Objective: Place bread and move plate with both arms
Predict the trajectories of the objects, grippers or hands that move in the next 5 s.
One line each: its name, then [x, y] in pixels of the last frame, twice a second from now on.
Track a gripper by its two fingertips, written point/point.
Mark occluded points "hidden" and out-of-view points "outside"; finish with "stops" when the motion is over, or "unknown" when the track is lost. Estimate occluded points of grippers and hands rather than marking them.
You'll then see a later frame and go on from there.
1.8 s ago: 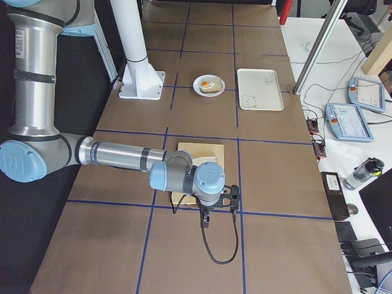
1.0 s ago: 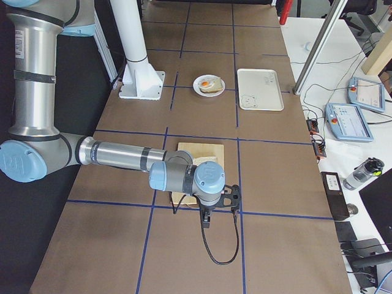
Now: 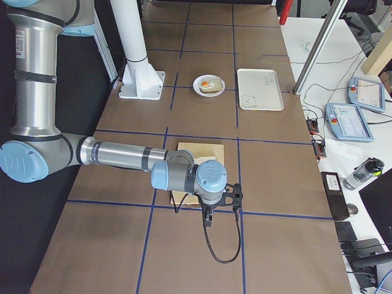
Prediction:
plain bread slice: [205, 164] hidden hidden hidden [205, 164] [205, 164] [205, 164] [205, 164] [206, 159] [207, 151] [209, 143]
robot's left gripper: outside/[218, 0] outside [227, 1]/[226, 6] [228, 5]/[227, 9] stops
robot's right gripper: [209, 197]/[208, 219] [223, 186]/[223, 209] [227, 171]/[226, 191] [220, 162]/[217, 180] [210, 166]/[207, 181] [205, 172]/[202, 182] [204, 172]/[202, 180] [203, 173]/[202, 179] [203, 175]/[203, 176] [205, 169]/[205, 170] [211, 153]/[211, 154]

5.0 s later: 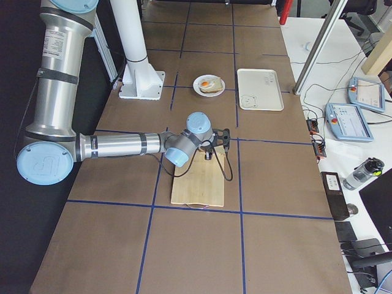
plain bread slice: [209, 143] [222, 112] [227, 87] [217, 73] [214, 76] [211, 80] hidden hidden hidden hidden hidden
robot's left gripper: [228, 6]/[227, 10] [227, 6]/[226, 10] [227, 6]/[226, 10] [227, 6]/[226, 10] [227, 7]/[226, 11] [227, 7]/[226, 11] [229, 7]/[228, 11] [230, 20]/[230, 24] [230, 36]/[232, 37] [224, 51]/[226, 50] [215, 63]/[217, 61]
robot's right gripper: [211, 153]/[211, 154] [224, 121]/[224, 121] [226, 83]/[226, 84] [214, 73]/[214, 74] [211, 80]/[211, 80] [208, 84]/[208, 84] [211, 78]/[211, 89] [224, 81]/[223, 95] [228, 97]/[230, 110] [228, 121]/[233, 135] [227, 133]/[232, 149]

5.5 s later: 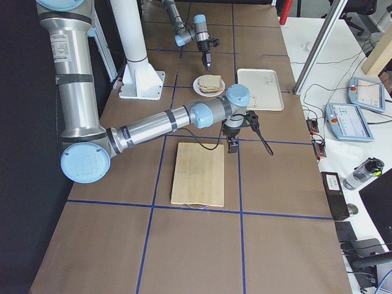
plain bread slice: [210, 81] [210, 81] [210, 81] [210, 81] [211, 82] [211, 82] [211, 83] [212, 82] [217, 78] [221, 75] [236, 75]
round white plate: [209, 86] [209, 86] [209, 86] [209, 86] [209, 87] [209, 87] [209, 87] [211, 86] [215, 83] [219, 79] [234, 79]
bread slice with fried egg: [211, 85] [211, 85] [211, 85] [211, 86] [211, 87] [211, 87] [211, 87] [213, 86] [217, 83] [221, 80] [236, 80]
robot's left gripper: [207, 72]/[209, 71] [207, 76]/[208, 76] [206, 78]/[208, 77] [206, 80]/[207, 79] [205, 81]/[206, 80] [205, 81]/[206, 81] [204, 83]/[205, 82] [204, 83]/[205, 83] [208, 78]/[208, 78] [212, 73]/[212, 73] [226, 66]/[227, 65]

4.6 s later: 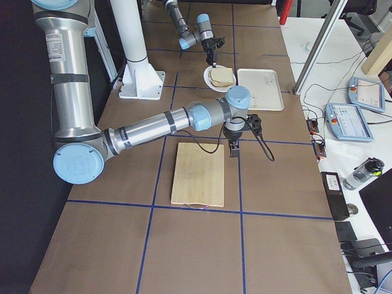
plain bread slice: [222, 74] [239, 75] [257, 76] [261, 77] [262, 79] stops
round white plate: [219, 78] [237, 79] [254, 80] [259, 82] [260, 83] stops
bread slice with fried egg: [222, 79] [239, 80] [256, 81] [260, 82] stops
robot's left gripper: [213, 72]/[214, 72] [229, 65]/[230, 65] [245, 74]/[245, 74] [249, 80]/[250, 80] [249, 80]/[250, 80] [244, 73]/[251, 69] [241, 51]/[249, 49] [243, 23]/[247, 26] [240, 5]/[239, 12] outside outside
robot's right gripper: [228, 139]/[232, 156] [227, 143]/[230, 160] [227, 143]/[230, 161] [227, 144]/[230, 162] [226, 144]/[229, 162] [226, 145]/[229, 163] [225, 147]/[228, 164] [225, 153]/[229, 171] [224, 171]/[228, 191] [219, 180]/[222, 201] [214, 181]/[214, 203]

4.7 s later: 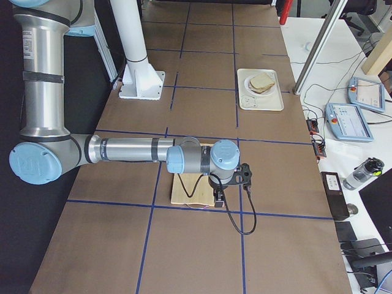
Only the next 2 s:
robot's left gripper: outside outside stops
robot's right gripper: [216, 180]/[217, 202] [213, 182]/[213, 203] [213, 182]/[213, 203] [211, 184]/[211, 205] [208, 192]/[206, 214]

